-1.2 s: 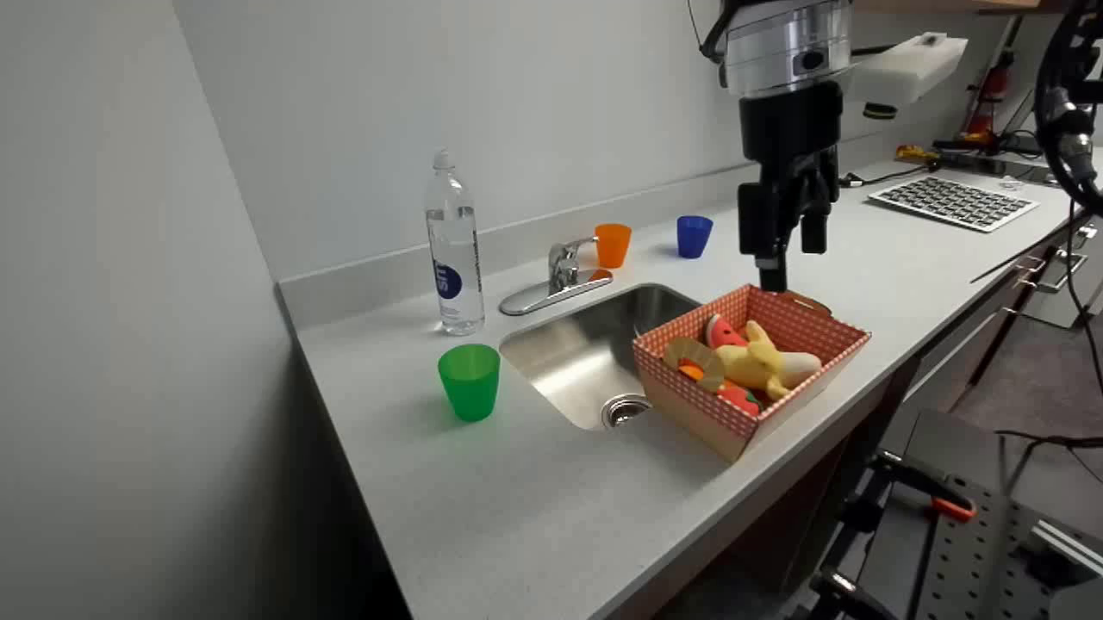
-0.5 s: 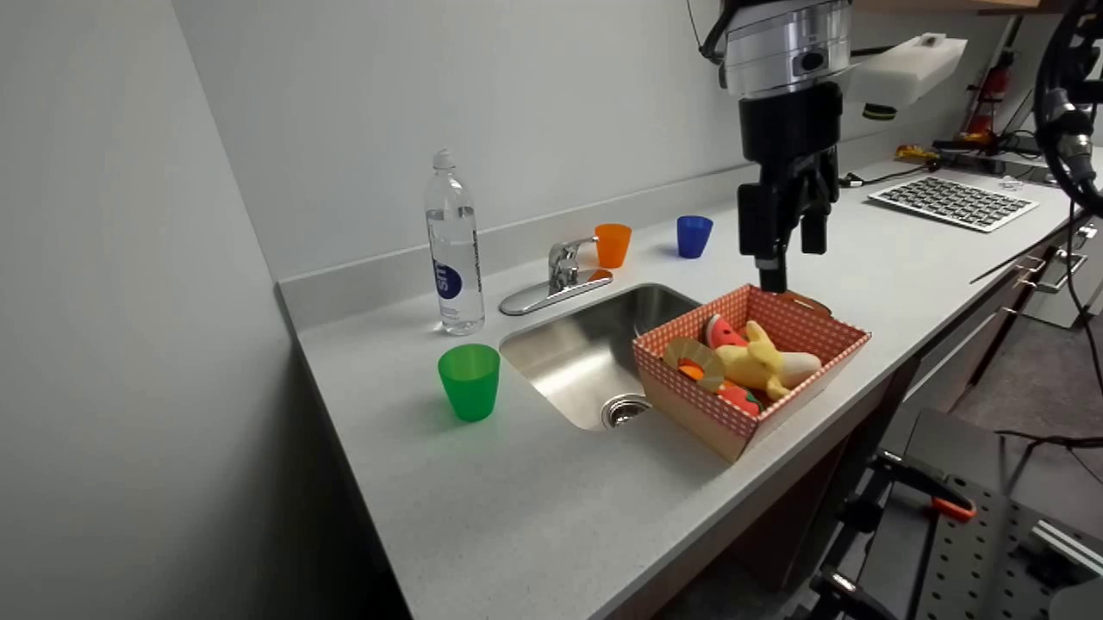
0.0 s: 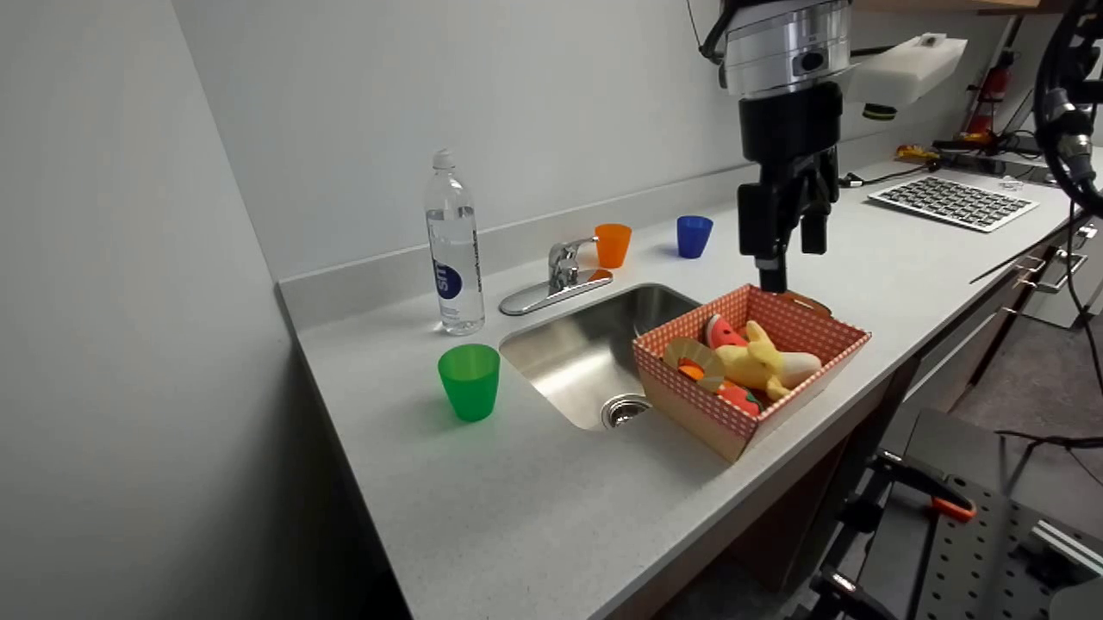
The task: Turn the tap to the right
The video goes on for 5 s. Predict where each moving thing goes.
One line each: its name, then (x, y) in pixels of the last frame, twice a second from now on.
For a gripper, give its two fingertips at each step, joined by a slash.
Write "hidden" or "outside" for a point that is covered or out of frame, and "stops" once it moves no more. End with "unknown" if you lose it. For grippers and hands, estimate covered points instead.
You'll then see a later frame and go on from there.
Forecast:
gripper: (812, 252)/(775, 289) (812, 252)/(775, 289) (791, 251)/(752, 285) (715, 249)/(669, 277) (636, 252)/(584, 274) (576, 259)/(522, 279) (551, 266)/(497, 283) (549, 266)/(503, 276) (547, 285)/(534, 288) (559, 293)/(558, 293) (578, 286)/(578, 286)

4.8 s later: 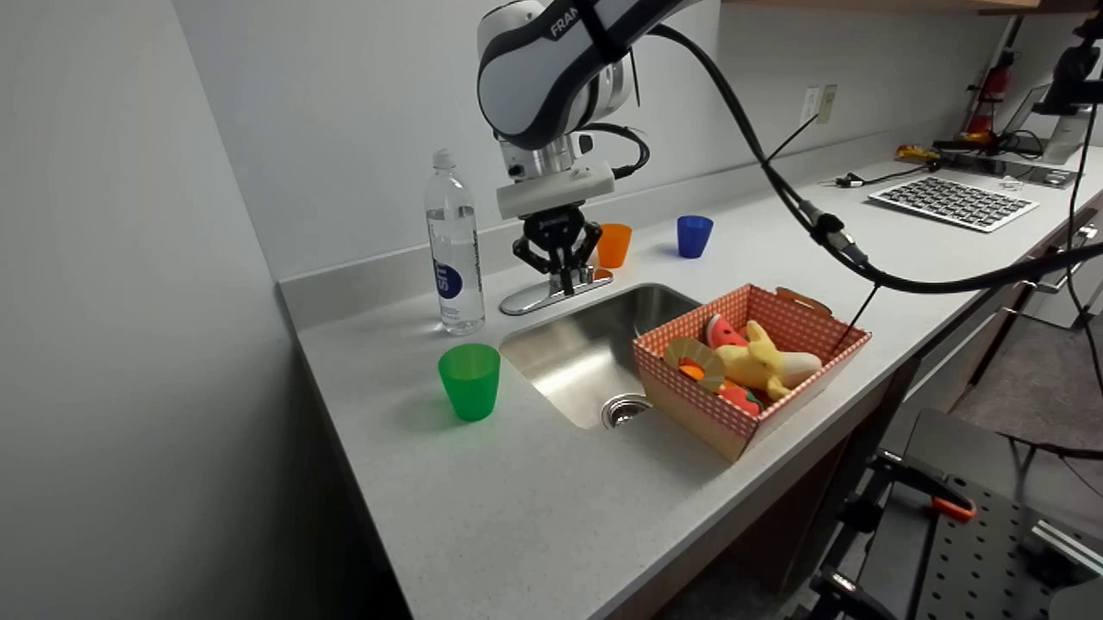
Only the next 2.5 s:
chrome tap spout: (574, 272) (589, 268) (606, 263) (617, 257) stops
gripper: (570, 291)/(569, 291) (595, 274)/(594, 274) (628, 264)/(628, 264) (662, 252)/(661, 252) (693, 234)/(693, 234) (700, 205)/(693, 205)

